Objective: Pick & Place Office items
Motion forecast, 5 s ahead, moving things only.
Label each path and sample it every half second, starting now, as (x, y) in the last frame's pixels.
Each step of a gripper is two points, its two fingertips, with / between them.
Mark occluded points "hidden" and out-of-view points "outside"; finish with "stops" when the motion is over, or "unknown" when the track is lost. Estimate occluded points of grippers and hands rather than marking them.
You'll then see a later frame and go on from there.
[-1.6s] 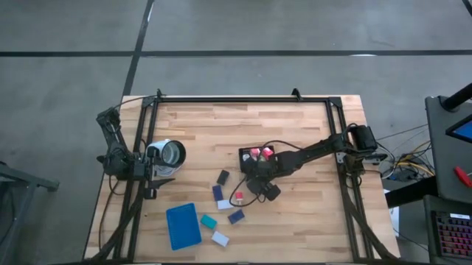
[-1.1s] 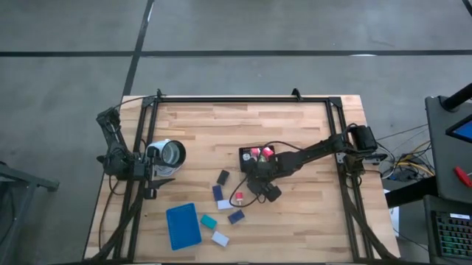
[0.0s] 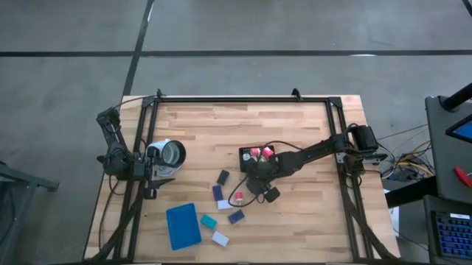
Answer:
robot's right gripper: (252, 189)/(248, 184) (252, 191)/(249, 186) (255, 199)/(253, 195) (263, 216)/(260, 212) (262, 216)/(259, 211) (262, 217)/(259, 210) (264, 218)/(260, 207) (265, 218)/(260, 208) (264, 217)/(261, 209) (264, 217)/(261, 209) (264, 211)/(261, 203)

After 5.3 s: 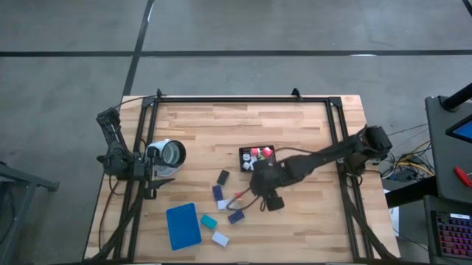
robot's right gripper: (259, 195)/(256, 186) (252, 162)/(251, 153) (255, 152)/(256, 144) (261, 158)/(262, 150) (259, 159)/(261, 151) (259, 160)/(262, 150) (259, 160)/(261, 149) (260, 158)/(263, 147) (245, 176)/(249, 167) (243, 184)/(251, 177) (240, 182)/(249, 176)

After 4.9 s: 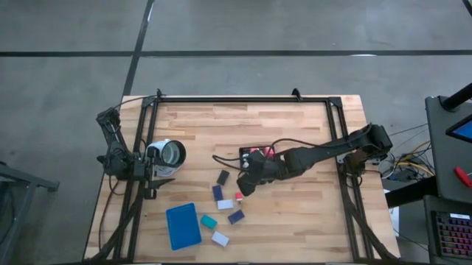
robot's right gripper: (241, 181)/(249, 175) (235, 192)/(243, 187) (235, 194)/(244, 190) (232, 200)/(241, 196) (234, 200)/(243, 196) (235, 201)/(243, 197) (236, 201)/(241, 198) (236, 201)/(241, 198) (234, 201)/(239, 198) (240, 189)/(245, 186) (247, 160)/(252, 157)

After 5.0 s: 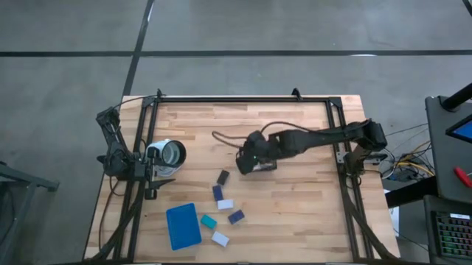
robot's right gripper: (247, 160)/(252, 157) (249, 157)/(255, 154) (248, 164)/(253, 161) (248, 164)/(253, 161) (247, 167)/(253, 163) (246, 167)/(254, 162) (242, 168)/(249, 163) (244, 164)/(249, 154) (249, 187)/(251, 174) (247, 203)/(246, 189) (262, 195)/(261, 182)

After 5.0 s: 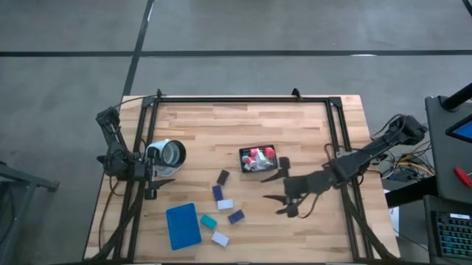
robot's left gripper: (175, 167)/(175, 179) (175, 167)/(175, 179) (175, 167)/(175, 179) (175, 167)/(175, 179) (175, 167)/(175, 179) (175, 167)/(175, 179) (175, 167)/(175, 179) (175, 167)/(175, 179) (175, 167)/(175, 179) (175, 167)/(174, 179) (171, 155)/(170, 167)
robot's right gripper: (262, 195)/(261, 182) (284, 181)/(283, 168) (295, 170)/(294, 158) (298, 158)/(300, 147) (304, 149)/(306, 139) (303, 151)/(306, 141) (300, 154)/(303, 145) stops

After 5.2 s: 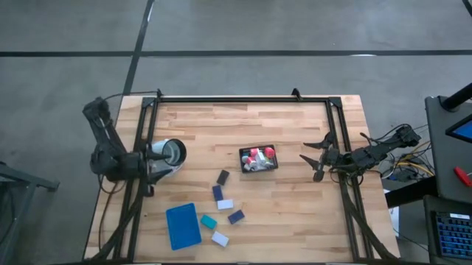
robot's left gripper: (171, 157)/(172, 170) (185, 158)/(190, 170) (205, 154)/(211, 163) (216, 160)/(221, 169) (218, 168)/(225, 175) (218, 168)/(226, 175) (219, 171)/(227, 178) (219, 172)/(227, 180) stops

